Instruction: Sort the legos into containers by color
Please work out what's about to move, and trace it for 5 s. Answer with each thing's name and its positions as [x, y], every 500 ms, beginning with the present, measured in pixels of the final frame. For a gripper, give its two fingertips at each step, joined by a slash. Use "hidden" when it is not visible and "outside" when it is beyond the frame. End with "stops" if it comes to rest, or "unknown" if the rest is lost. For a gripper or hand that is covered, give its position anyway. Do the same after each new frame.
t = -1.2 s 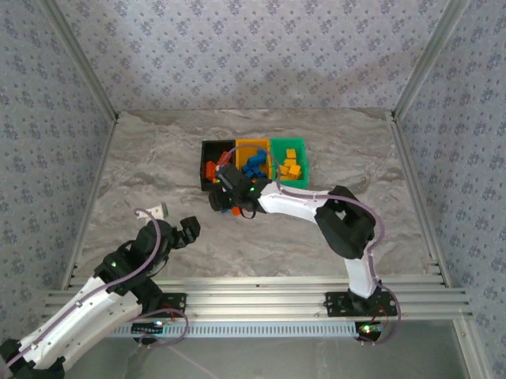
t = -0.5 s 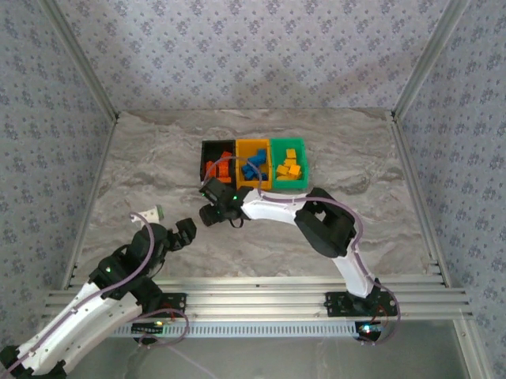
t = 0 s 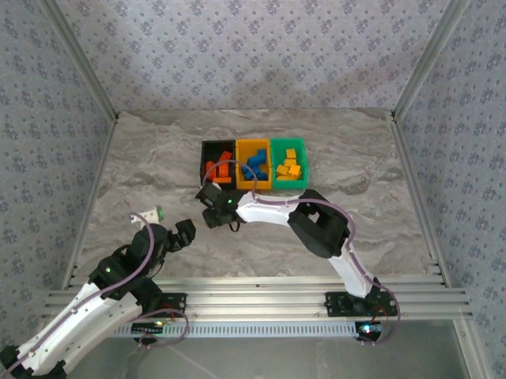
red-orange lego brick: hidden hidden [235, 206] [235, 206] hidden hidden hidden [217, 187] hidden [216, 171] [216, 171]
red-orange lego brick: hidden hidden [248, 198] [248, 198] hidden hidden hidden hidden [260, 199] [260, 199] hidden
robot's left gripper: [162, 231]/[188, 222] [168, 227]/[194, 219] [188, 220]/[215, 217] [187, 209]/[214, 206] [170, 208]/[198, 203] [170, 213]/[198, 208] [169, 213]/[197, 208] [168, 213]/[196, 208] [167, 216]/[195, 210] stops
robot's right gripper: [212, 218]/[223, 212] [220, 203]/[229, 200] [240, 166]/[254, 165] [236, 176]/[255, 173] [218, 210]/[235, 203] [222, 206]/[238, 199] [229, 210]/[237, 207] [223, 201]/[230, 198] [209, 163]/[218, 160] [212, 168]/[233, 163] [249, 203]/[271, 200]

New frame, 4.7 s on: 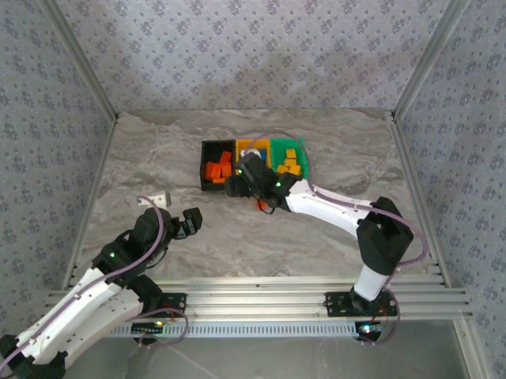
red-orange lego brick: [260, 199] hidden hidden [215, 163] [217, 165] stops
robot's left gripper: [168, 216]/[196, 210] [168, 217]/[196, 212] [168, 217]/[196, 212] [169, 219]/[196, 213] [168, 220]/[195, 214] [164, 215]/[191, 205] [132, 186]/[161, 177] [139, 186]/[167, 182] stops
robot's right gripper: [232, 183]/[253, 179] [251, 202]/[271, 200] [260, 205]/[268, 204] [228, 187]/[236, 185] [210, 157]/[228, 154] [237, 165]/[263, 161] [286, 179]/[316, 181] [311, 179]/[339, 186] [332, 172]/[362, 176] [342, 186]/[369, 189] [339, 182]/[366, 184]

